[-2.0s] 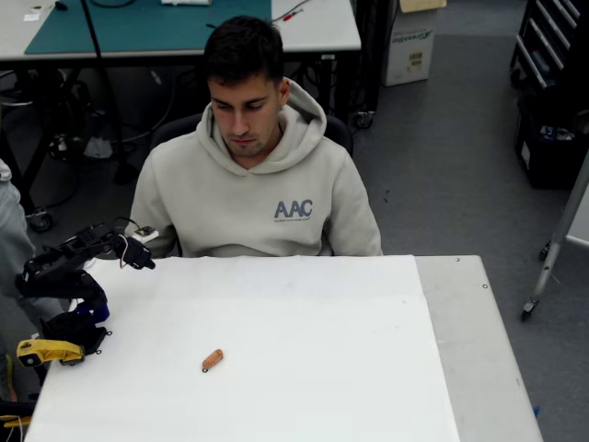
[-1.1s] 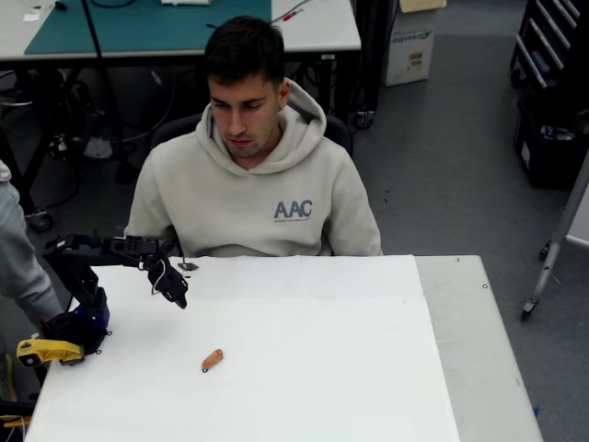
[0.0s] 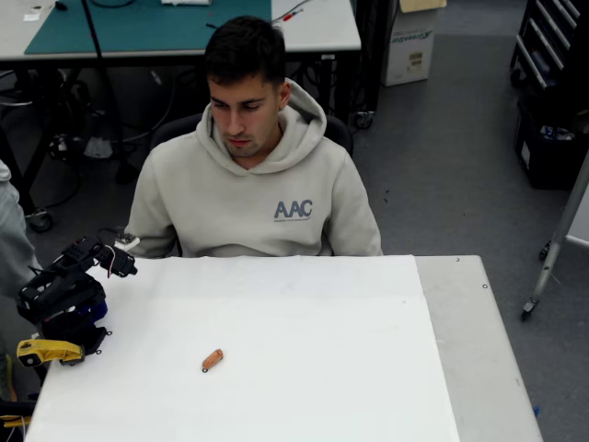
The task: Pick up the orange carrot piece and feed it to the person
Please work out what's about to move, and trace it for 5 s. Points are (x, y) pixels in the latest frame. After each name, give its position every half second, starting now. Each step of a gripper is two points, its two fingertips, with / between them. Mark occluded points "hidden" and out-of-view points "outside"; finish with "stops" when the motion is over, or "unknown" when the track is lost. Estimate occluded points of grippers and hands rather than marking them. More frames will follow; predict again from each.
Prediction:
gripper: (140, 269)/(140, 269) (139, 267)/(139, 267) (145, 270)/(145, 270) (146, 270)/(146, 270) (146, 270)/(146, 270) (145, 270)/(145, 270) (156, 269)/(156, 269) (175, 276)/(175, 276) (189, 305)/(189, 305) (198, 330)/(198, 330) (207, 343)/(207, 343)

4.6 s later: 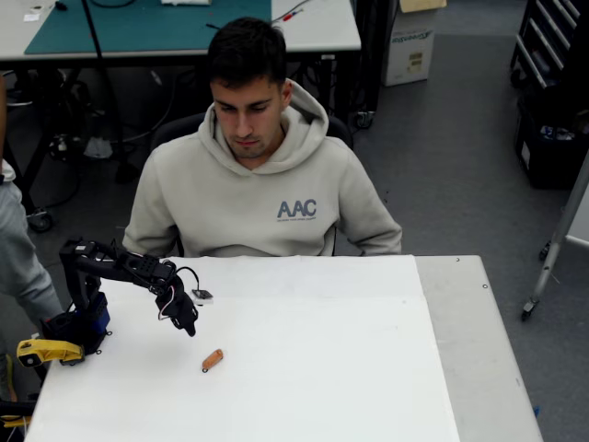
orange carrot piece: (213, 359) (213, 359) (213, 359) (213, 359) (213, 359) (213, 359) (213, 359) (213, 359) (213, 359) (233, 339) (258, 274)
gripper: (199, 333)/(199, 333) (209, 344)/(209, 344) (209, 345)/(209, 347) (206, 352)/(211, 364) (206, 351)/(212, 363) (216, 355)/(222, 366) (214, 360)/(220, 372) (215, 361)/(217, 366) (215, 361)/(217, 365) (237, 339)/(239, 342) (262, 278)/(264, 279)

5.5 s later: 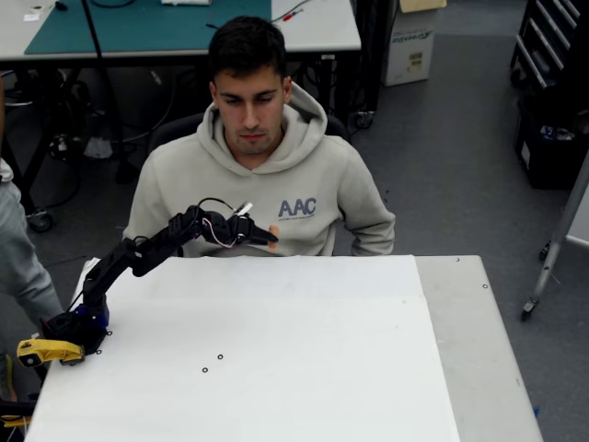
orange carrot piece: (273, 237) (265, 203) (256, 170) (254, 157) (256, 157) (256, 156) (255, 153) (255, 151) stops
gripper: (277, 239)/(279, 239) (269, 211)/(272, 209) (263, 169)/(263, 166) (255, 149)/(254, 147) (259, 156)/(258, 153) (259, 157)/(259, 154) (259, 156)/(258, 153) (260, 156)/(259, 148) (273, 171)/(272, 166) (272, 172)/(272, 172) (275, 187)/(275, 187)

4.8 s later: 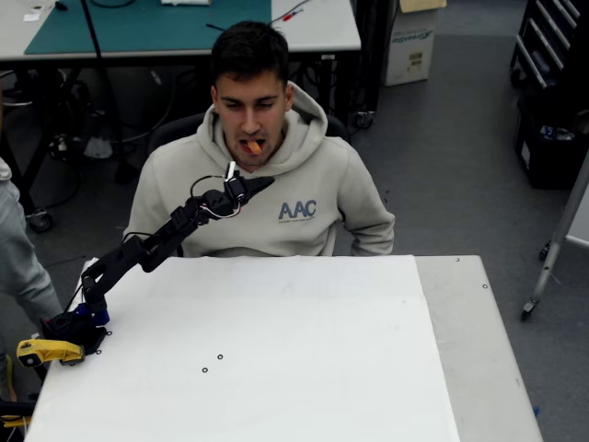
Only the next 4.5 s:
orange carrot piece: (254, 147) (254, 147) (254, 146) (254, 146) (254, 146) (254, 146) (254, 146) (256, 158) (258, 173) (260, 188)
gripper: (274, 176)/(274, 176) (267, 193)/(268, 193) (250, 210)/(250, 211) (207, 247)/(207, 247) (164, 261)/(164, 262) (158, 265)/(158, 265) (157, 273)/(157, 273) stops

